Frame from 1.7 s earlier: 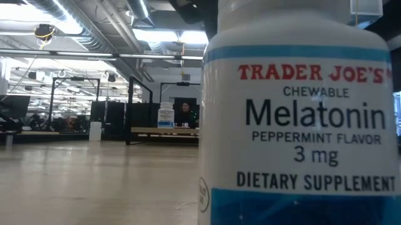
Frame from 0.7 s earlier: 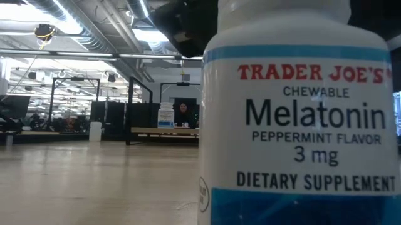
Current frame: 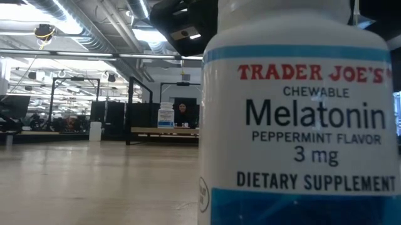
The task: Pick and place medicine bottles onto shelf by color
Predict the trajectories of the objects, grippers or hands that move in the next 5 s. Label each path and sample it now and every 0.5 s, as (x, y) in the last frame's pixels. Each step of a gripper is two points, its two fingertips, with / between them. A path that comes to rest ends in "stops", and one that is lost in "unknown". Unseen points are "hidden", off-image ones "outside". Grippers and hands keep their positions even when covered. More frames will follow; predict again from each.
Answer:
small pink bottle: hidden (209, 72) (187, 50) (181, 52) (189, 77) hidden hidden hidden hidden hidden hidden
robot's right gripper: (278, 105)/(227, 108) (248, 70)/(212, 76) (177, 12)/(164, 19) (186, 46)/(181, 50) (191, 72)/(191, 73) (204, 98)/(206, 99) (206, 110)/(209, 111) (208, 113)/(211, 113) stops

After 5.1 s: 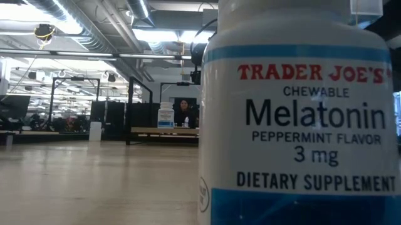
robot's right gripper: (207, 114)/(209, 114) (207, 114)/(209, 115) (206, 114)/(209, 115) (205, 114)/(209, 115) (205, 113)/(209, 114) (208, 100)/(212, 101) (207, 66)/(208, 68) (200, 22)/(197, 29) outside outside outside

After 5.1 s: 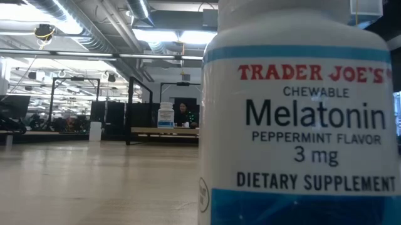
white and blue melatonin bottle: (300, 124) (300, 124) (300, 124) (300, 124) (300, 124) (300, 124) (300, 124) (300, 124) (296, 123) (273, 123) (256, 115)
robot's right gripper: outside outside outside outside outside outside/(239, 11) outside/(219, 19) outside/(234, 28) outside/(217, 46) (256, 1)/(220, 79) (227, 36)/(212, 80)

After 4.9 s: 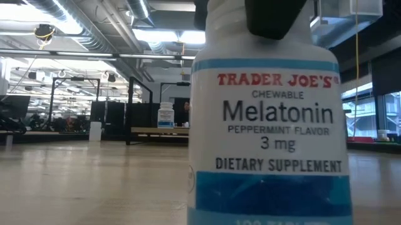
white and blue melatonin bottle: (268, 119) (210, 99) (180, 39) (194, 62) (185, 74) (190, 101) (192, 111) (192, 114) stops
robot's left gripper: outside outside outside outside outside (116, 2)/outside stops
robot's right gripper: (240, 27)/(219, 78) (189, 31)/(189, 72) (175, 6)/(180, 30) (192, 50)/(194, 58) (186, 67)/(188, 69) (190, 93)/(192, 94) (190, 103)/(192, 103) (191, 108)/(193, 108) (191, 108)/(194, 108) (189, 102)/(192, 103) (195, 89)/(197, 88)

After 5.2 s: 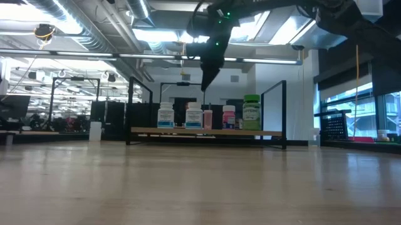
robot's left gripper: (116, 2)/outside (116, 2)/outside (116, 2)/outside (116, 2)/outside (116, 2)/outside (103, 4)/outside outside outside outside (113, 11)/(127, 5) (116, 18)/(127, 14)
robot's right gripper: (203, 92)/(203, 92) (200, 96)/(200, 96) (203, 102)/(203, 102) (202, 111)/(202, 111) (197, 109)/(197, 109) (202, 80)/(202, 80) (226, 48)/(226, 48) (255, 28)/(255, 28) (287, 42)/(287, 42) (293, 56)/(297, 56) (293, 77)/(305, 78)

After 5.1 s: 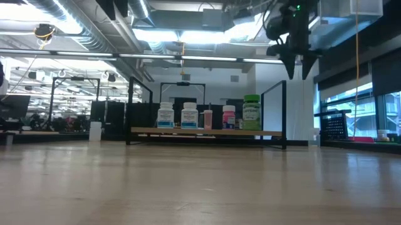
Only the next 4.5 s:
small clear bottle: (315, 138) (315, 138) (315, 138) (315, 138) (315, 138) (315, 138) (315, 138) (312, 133) (301, 114) (278, 80)
robot's left gripper: (116, 20)/(126, 17) (116, 26)/(125, 23) (116, 30)/(127, 30) stops
robot's right gripper: (293, 82)/(305, 82) (306, 100)/(319, 98) (305, 117)/(318, 116) (304, 126)/(317, 126) (305, 130)/(318, 130) (309, 133)/(322, 132) (311, 134)/(322, 133) (312, 134)/(320, 133) (307, 112)/(313, 111) (280, 76)/(285, 75)

